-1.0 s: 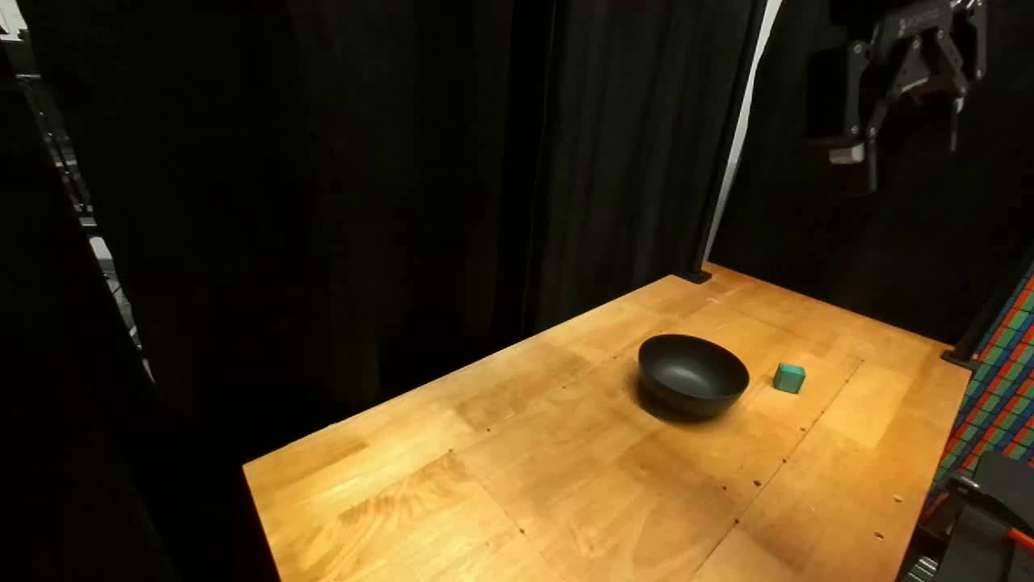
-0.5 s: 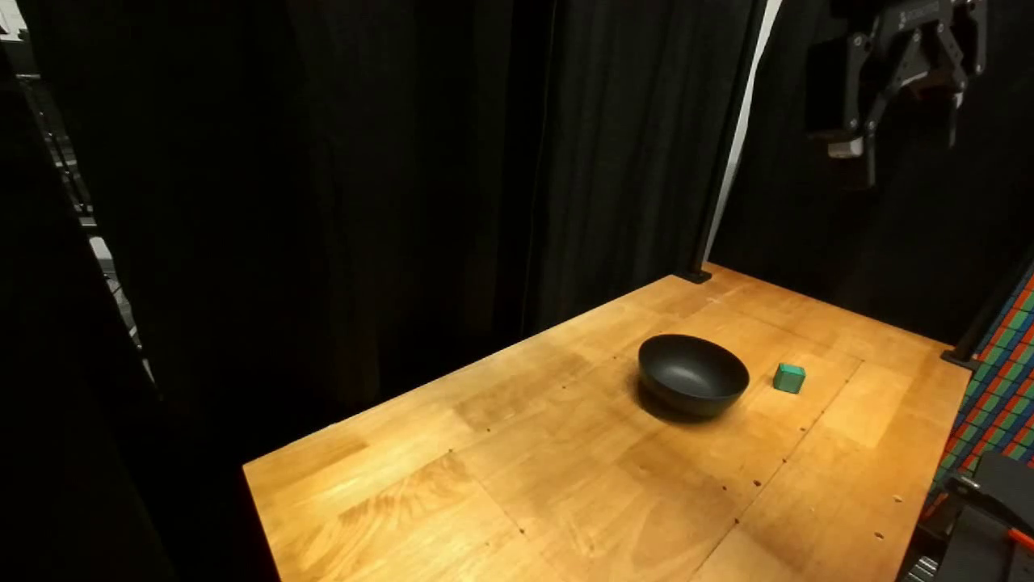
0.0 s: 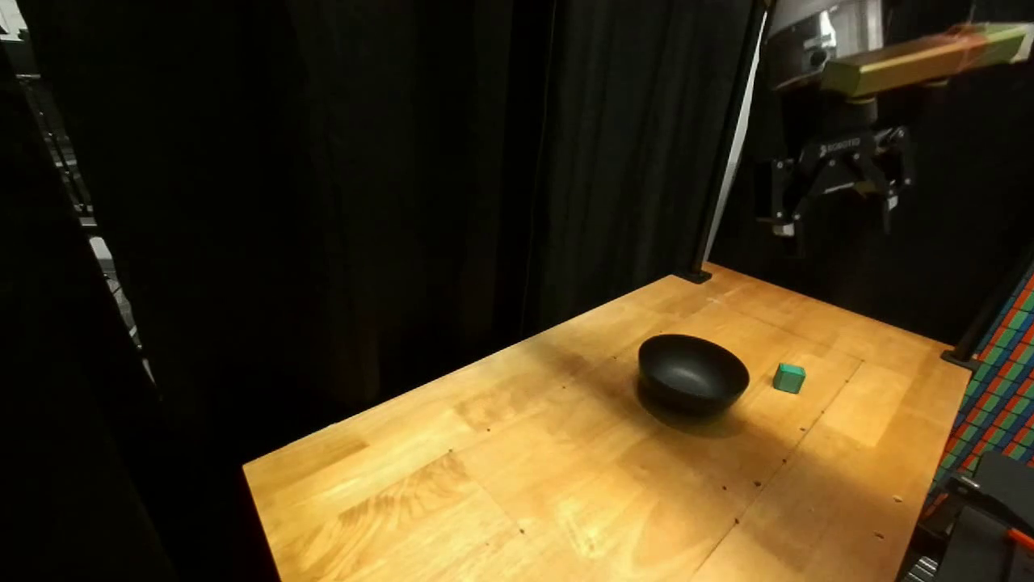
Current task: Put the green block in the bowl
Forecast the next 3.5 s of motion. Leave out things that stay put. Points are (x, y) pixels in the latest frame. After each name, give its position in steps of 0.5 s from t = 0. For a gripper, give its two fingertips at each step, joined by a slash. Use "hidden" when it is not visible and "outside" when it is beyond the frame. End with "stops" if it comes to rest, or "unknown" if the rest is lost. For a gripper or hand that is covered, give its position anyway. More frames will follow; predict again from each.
green block: (788, 378) (788, 378) (788, 378) (788, 378) (788, 378) (783, 375) (777, 360) (758, 308)
gripper: (875, 236)/(800, 257) (856, 305)/(785, 307) (844, 362)/(778, 355) (837, 398)/(774, 390) (818, 392)/(759, 384) (802, 389)/(767, 384) (798, 385)/(772, 381) (775, 314)/(747, 310)

